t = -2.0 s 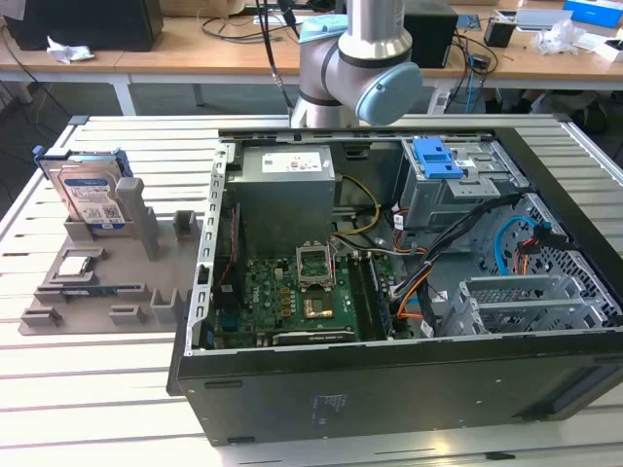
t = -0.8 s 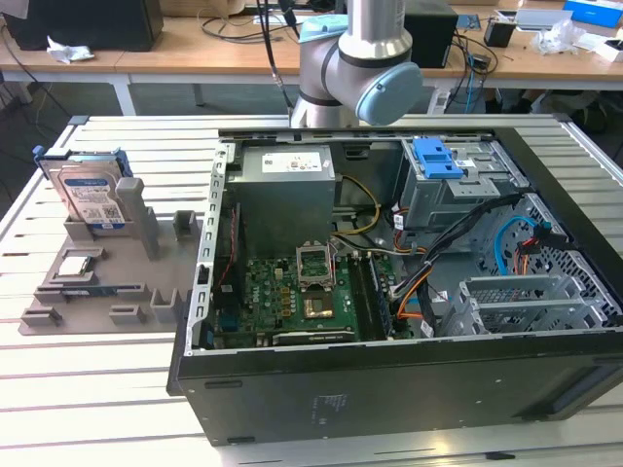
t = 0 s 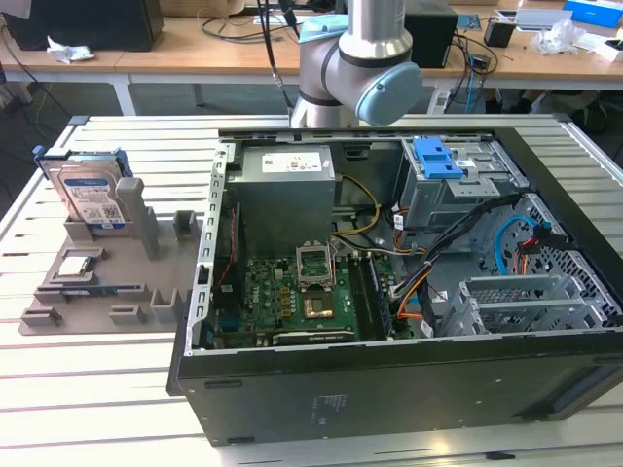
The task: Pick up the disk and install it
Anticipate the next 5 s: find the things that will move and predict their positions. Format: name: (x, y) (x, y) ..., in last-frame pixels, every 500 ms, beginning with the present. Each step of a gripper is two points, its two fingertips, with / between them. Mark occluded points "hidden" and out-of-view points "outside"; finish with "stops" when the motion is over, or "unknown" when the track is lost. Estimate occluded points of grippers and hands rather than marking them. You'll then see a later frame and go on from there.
black robot gripper: outside outside (1, 148)/(16, 121) (6, 148)/(23, 121) (13, 148)/(31, 121) (17, 148)/(35, 121) (21, 148)/(39, 121) (25, 148)/(43, 121) (29, 148)/(47, 122) (33, 149)/(51, 122) (36, 149)/(54, 123)

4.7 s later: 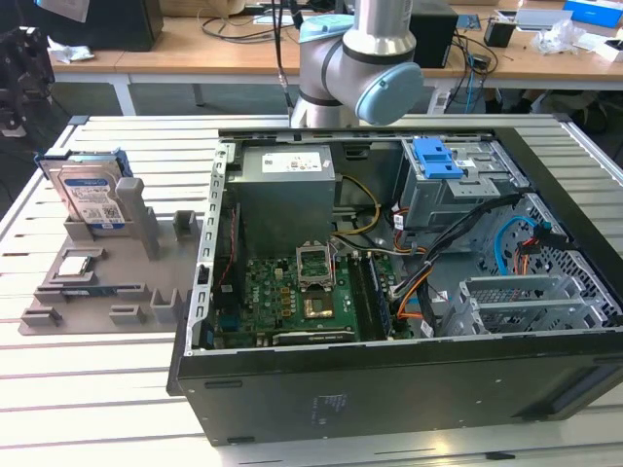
black robot gripper: (34, 149)/(53, 123) (37, 149)/(56, 123) (41, 149)/(59, 124) (44, 150)/(62, 124) (48, 153)/(65, 128) (53, 157)/(69, 132) (55, 160)/(71, 135) (55, 163)/(71, 139) (62, 180)/(77, 154) (67, 190)/(81, 163) (68, 189)/(80, 165)

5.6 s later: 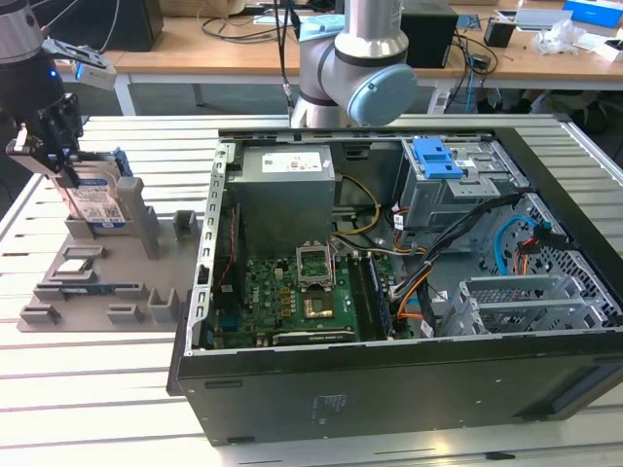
hard disk in blue caddy: (93, 195) (93, 195) (93, 194) (93, 192) (92, 190) (91, 189) (91, 187) (89, 182) (87, 178) (85, 173) (83, 168)
black robot gripper: (71, 187)/(78, 173) (71, 187)/(78, 173) (71, 186)/(77, 172) (70, 184)/(76, 170) (68, 182)/(75, 168) (67, 180)/(74, 166) (66, 178)/(73, 164) (64, 173)/(71, 160) (61, 168)/(69, 155) (58, 163)/(66, 149) (55, 157)/(63, 143)

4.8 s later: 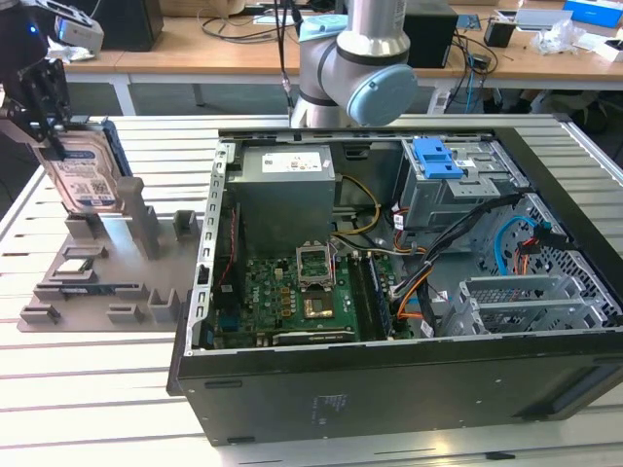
hard disk in blue caddy: (84, 170) (81, 164) (79, 159) (77, 154) (75, 148) (73, 143) (70, 137) (67, 130) (64, 124) (62, 118) (59, 112)
black robot gripper: (56, 160)/(64, 146) (52, 152)/(60, 138) (48, 146)/(57, 132) (45, 140)/(54, 126) (41, 134)/(50, 120) (38, 128)/(47, 115) (34, 122)/(43, 108) (31, 115)/(40, 101) (27, 108)/(36, 94) (23, 102)/(33, 88) (19, 96)/(29, 82)

